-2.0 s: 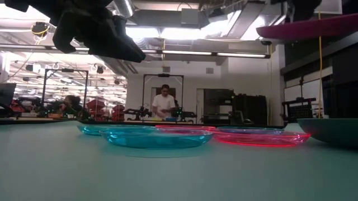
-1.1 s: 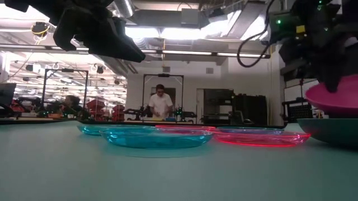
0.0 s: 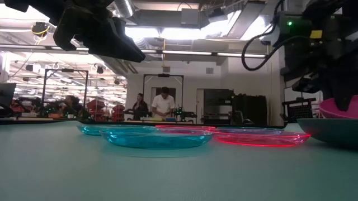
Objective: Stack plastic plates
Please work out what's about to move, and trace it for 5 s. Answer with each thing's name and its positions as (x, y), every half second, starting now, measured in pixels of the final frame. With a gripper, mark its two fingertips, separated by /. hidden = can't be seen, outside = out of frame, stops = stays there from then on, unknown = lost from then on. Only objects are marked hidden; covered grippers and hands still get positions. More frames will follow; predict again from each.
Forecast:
opaque pink plate: (355, 111) (356, 111) (355, 116) (355, 119) stops
robot's right gripper: (338, 113)/(338, 113) (340, 114)/(338, 114) (341, 114)/(331, 116) (340, 114)/(329, 116) (345, 113)/(333, 115) (328, 94)/(318, 98) (287, 80)/(281, 80) (264, 85)/(263, 85) (258, 107)/(258, 108) (254, 123)/(253, 123) (252, 122)/(251, 123)

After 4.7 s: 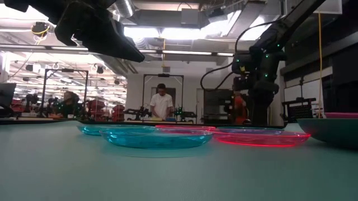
translucent blue plate: (249, 133) (249, 133) (249, 133) (250, 133) (250, 133) (255, 133) (259, 133) (260, 133) (261, 124) (263, 100) (265, 77)
robot's right gripper: (252, 122)/(251, 123) (252, 122)/(251, 123) (251, 122)/(250, 123) (252, 129)/(251, 130) (252, 129)/(251, 130) (252, 130)/(252, 130) (252, 129)/(252, 129) (251, 128)/(251, 128) (247, 123)/(247, 123) (240, 93)/(240, 93) (238, 68)/(238, 68)

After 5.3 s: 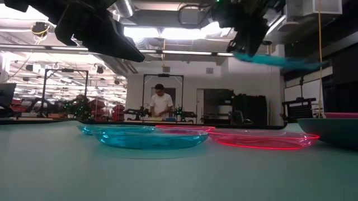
translucent blue plate: (279, 61) (333, 52) (354, 87) (353, 102) (352, 112) (352, 113) hidden hidden hidden hidden hidden
robot's left gripper: (144, 59)/(142, 60) (144, 59)/(142, 60) (144, 59)/(142, 60) (144, 59)/(142, 60) (144, 59)/(142, 60) (144, 59)/(142, 60) (144, 59)/(142, 60) (149, 67)/(150, 66) (148, 75)/(150, 72) (106, 102)/(109, 101) (95, 112)/(99, 111)
robot's right gripper: (253, 57)/(253, 57) (303, 57)/(303, 57) (348, 90)/(348, 90) (341, 106)/(341, 106) (333, 109)/(333, 109) (339, 107)/(328, 111) (333, 109)/(321, 113) (317, 102)/(306, 104) (275, 63)/(267, 63) (263, 61)/(257, 59) (255, 64)/(249, 62)

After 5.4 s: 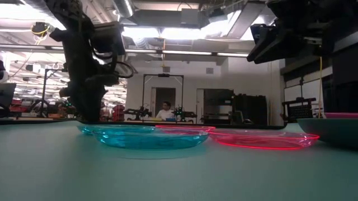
translucent blue plate: (117, 131) (117, 131) (118, 131) (118, 131) (122, 128) (136, 119) (151, 108) (173, 84) (182, 71) (183, 63) (184, 62)
translucent blue plate: (150, 139) (150, 139) (149, 140) (146, 140) (142, 141) stops
robot's left gripper: (91, 122)/(96, 122) (90, 125)/(95, 124) (92, 129)/(97, 128) (95, 129)/(95, 129) (95, 128)/(95, 128) (108, 118)/(108, 118) (129, 103)/(129, 103) (150, 87)/(150, 87) (157, 70)/(157, 70) (156, 65)/(156, 65) (156, 65)/(156, 65)
robot's right gripper: (253, 62)/(248, 61) (253, 62)/(248, 61) (253, 62)/(248, 61) (253, 62)/(248, 61) (253, 62)/(248, 61) (253, 62)/(248, 61) (251, 64)/(246, 62) (244, 61)/(242, 61) (229, 41)/(230, 43) (215, 47)/(217, 48) (211, 49)/(214, 50)

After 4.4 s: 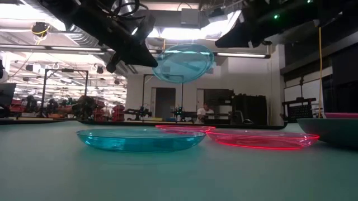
translucent blue plate: (183, 63) (183, 62) (184, 61) (184, 61) (185, 62) (185, 64) (184, 66) (190, 66) (210, 53) (263, 24) (326, 24)
robot's left gripper: (157, 65)/(157, 65) (156, 65)/(156, 65) (157, 64)/(157, 64) (158, 62)/(158, 62) (158, 62)/(158, 62) (158, 62)/(159, 61) (161, 64)/(165, 60) (158, 70)/(162, 65) stops
robot's right gripper: (216, 45)/(218, 46) (212, 49)/(214, 50) (210, 50)/(213, 51) (209, 54)/(212, 55) (210, 57)/(210, 57) (210, 57)/(210, 57) (209, 57)/(209, 57) (210, 60)/(210, 60) (228, 46)/(228, 46) (260, 34)/(260, 34) (324, 49)/(324, 49)

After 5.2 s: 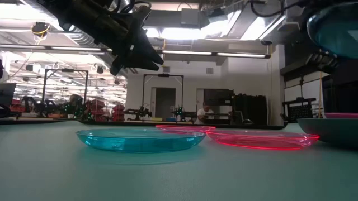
translucent blue plate: (344, 31) (352, 72) (354, 101) (355, 110) hidden hidden hidden hidden hidden hidden hidden
robot's left gripper: (159, 69)/(162, 64) (159, 69)/(162, 64) (159, 69)/(162, 64) (159, 69)/(162, 64) (159, 69)/(162, 64) (159, 69)/(162, 64) (159, 69)/(162, 64) (159, 69)/(162, 64) (159, 69)/(162, 64) (156, 73)/(159, 69) (155, 74)/(158, 70)
robot's right gripper: (342, 60)/(342, 60) outside outside outside outside outside outside (353, 100)/(347, 103) (271, 75)/(269, 78) (230, 81)/(231, 82) (212, 104)/(215, 105)

